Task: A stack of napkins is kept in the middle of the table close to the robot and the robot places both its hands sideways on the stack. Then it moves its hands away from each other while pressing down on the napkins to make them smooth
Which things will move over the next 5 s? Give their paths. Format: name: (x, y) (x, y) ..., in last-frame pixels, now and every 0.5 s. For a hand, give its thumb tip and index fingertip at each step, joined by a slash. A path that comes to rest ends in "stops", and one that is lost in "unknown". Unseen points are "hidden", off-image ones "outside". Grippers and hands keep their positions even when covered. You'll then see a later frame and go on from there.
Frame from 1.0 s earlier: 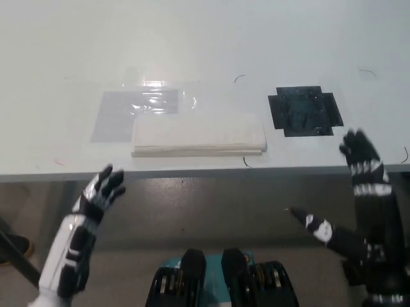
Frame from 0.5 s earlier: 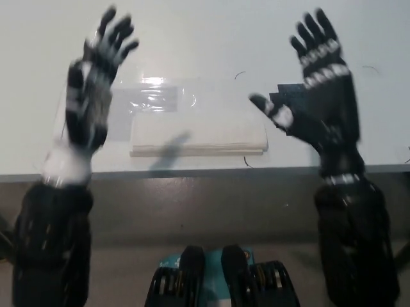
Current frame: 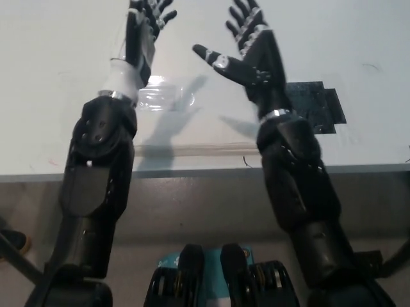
left robot hand: (136, 0)/(150, 0) (161, 13)/(173, 21) (163, 39)/(172, 46) (183, 72)/(189, 77) (182, 78)/(188, 81) (147, 75)/(156, 78) (88, 89)/(102, 90) (83, 121)/(98, 114) (80, 184)/(99, 162) (82, 240)/(102, 209) (92, 256)/(111, 217)
right robot hand: (194, 47)/(244, 0) (179, 74)/(219, 38) (181, 97)/(219, 67) (184, 103)/(222, 74) (203, 97)/(237, 78) (219, 94)/(251, 77) (261, 94)/(295, 76) (295, 124)/(325, 84) (314, 171)/(363, 127) (313, 231)/(370, 165) (293, 259)/(341, 190)

